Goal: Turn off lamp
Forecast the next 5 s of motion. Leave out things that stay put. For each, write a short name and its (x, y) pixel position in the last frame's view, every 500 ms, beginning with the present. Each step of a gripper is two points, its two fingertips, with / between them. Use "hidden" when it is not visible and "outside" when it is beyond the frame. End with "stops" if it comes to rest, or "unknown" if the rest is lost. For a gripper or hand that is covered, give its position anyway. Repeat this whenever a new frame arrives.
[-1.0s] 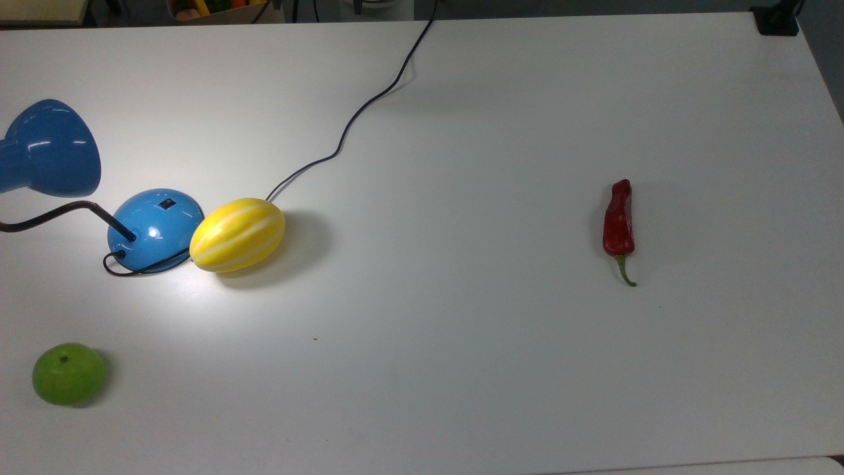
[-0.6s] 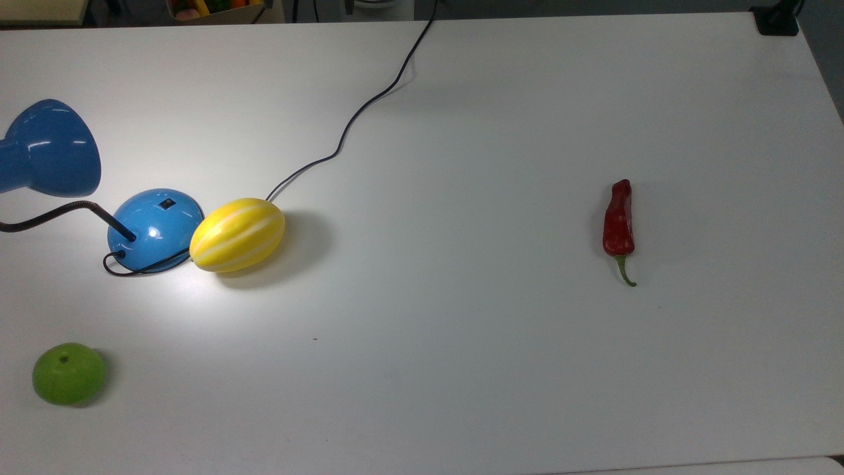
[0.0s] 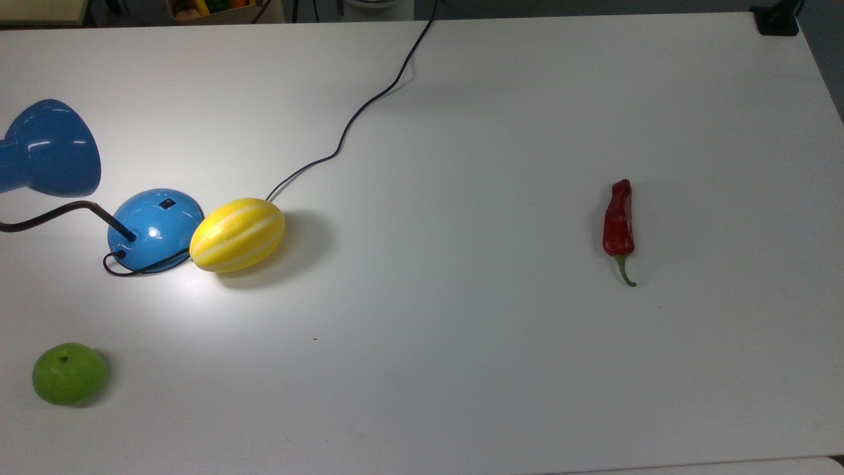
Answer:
gripper: (262, 2)/(336, 9) (273, 8)/(326, 13) (299, 16)/(300, 16) (267, 57)/(267, 57) (251, 108)/(252, 108) (214, 157)/(214, 157) (190, 186)/(190, 186) (170, 196)/(171, 196) stops

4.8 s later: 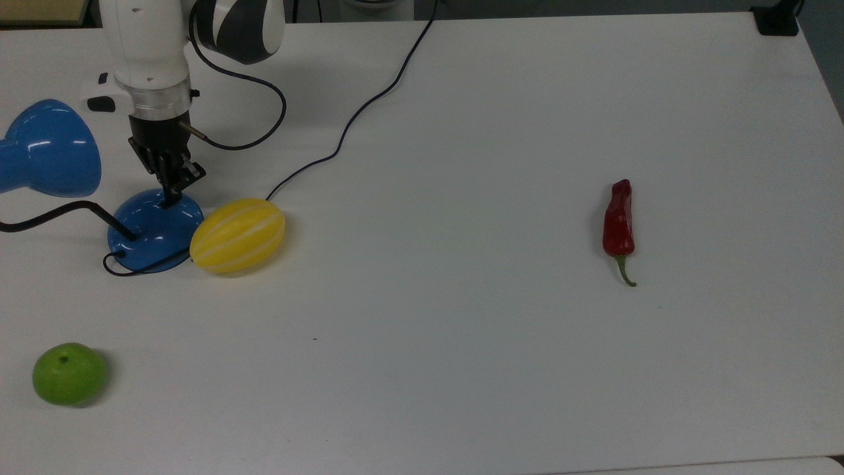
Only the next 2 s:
gripper: (174, 200)/(175, 200) (186, 189)/(186, 190) (245, 152)/(246, 152) (314, 80)/(314, 80) (325, 18)/(327, 18)

